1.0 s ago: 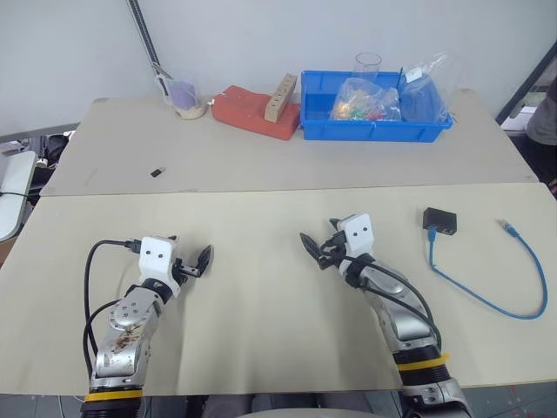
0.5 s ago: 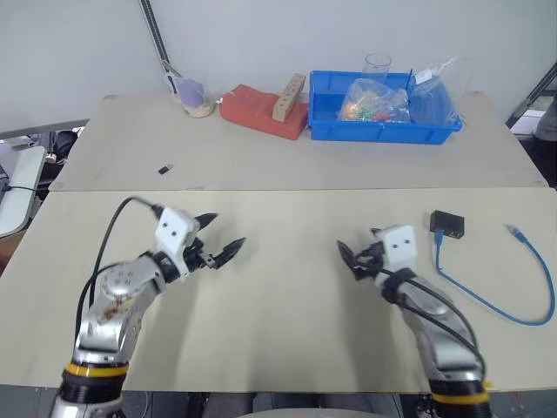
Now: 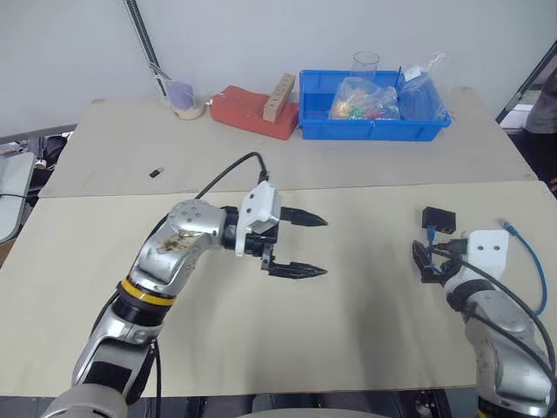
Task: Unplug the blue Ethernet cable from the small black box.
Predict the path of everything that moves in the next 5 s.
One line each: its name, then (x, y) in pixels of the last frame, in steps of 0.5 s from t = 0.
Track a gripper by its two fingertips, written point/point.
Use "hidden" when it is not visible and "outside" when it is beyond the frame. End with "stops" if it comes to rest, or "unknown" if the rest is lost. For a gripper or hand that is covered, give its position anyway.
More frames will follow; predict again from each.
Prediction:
small black box: (440, 220) (440, 220) (399, 212) (300, 196) (265, 203) (265, 207) (269, 208) (272, 212) stops
blue Ethernet cable: (493, 274) (493, 274) (475, 263) (411, 221) (386, 212) (376, 210) (376, 213) stops
left gripper: (328, 224)/(328, 272) (321, 219)/(321, 266) (306, 195)/(313, 235) (277, 189)/(288, 204) (276, 199)/(280, 204) (277, 206)/(281, 209) (280, 208)/(285, 212) (283, 212)/(287, 215) stops
right gripper: (414, 241)/(453, 240) (428, 233)/(437, 232) (398, 227)/(405, 223) (320, 205)/(320, 196) (288, 210)/(286, 199) (301, 231)/(298, 198) (283, 227)/(285, 206) (284, 225)/(287, 212) (290, 230)/(290, 213) (293, 229)/(293, 212) (292, 226)/(296, 217)

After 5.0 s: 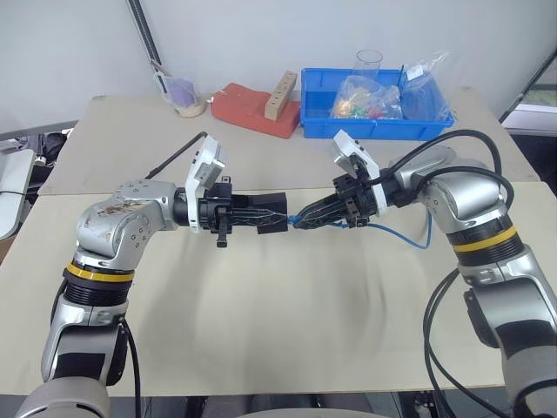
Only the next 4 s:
small black box: (272, 213) (272, 214) (273, 215) (274, 216) (269, 222) (241, 225) (213, 206) stops
blue Ethernet cable: (376, 217) (376, 217) (377, 218) (377, 219) (392, 222) (410, 228) (414, 232) (412, 229) (410, 229)
left gripper: (283, 212)/(287, 217) (284, 214)/(288, 218) (285, 215)/(289, 219) (285, 216)/(290, 219) (279, 222)/(284, 227) (251, 223)/(256, 227) (217, 199)/(225, 206) (199, 199)/(234, 209) (159, 211)/(189, 237)
right gripper: (292, 226)/(296, 217) (293, 227)/(296, 219) (292, 228)/(294, 220) (291, 228)/(293, 220) (312, 231)/(314, 224) (324, 241)/(328, 229) (297, 226)/(312, 185) (297, 218)/(319, 183) (350, 236)/(370, 205)

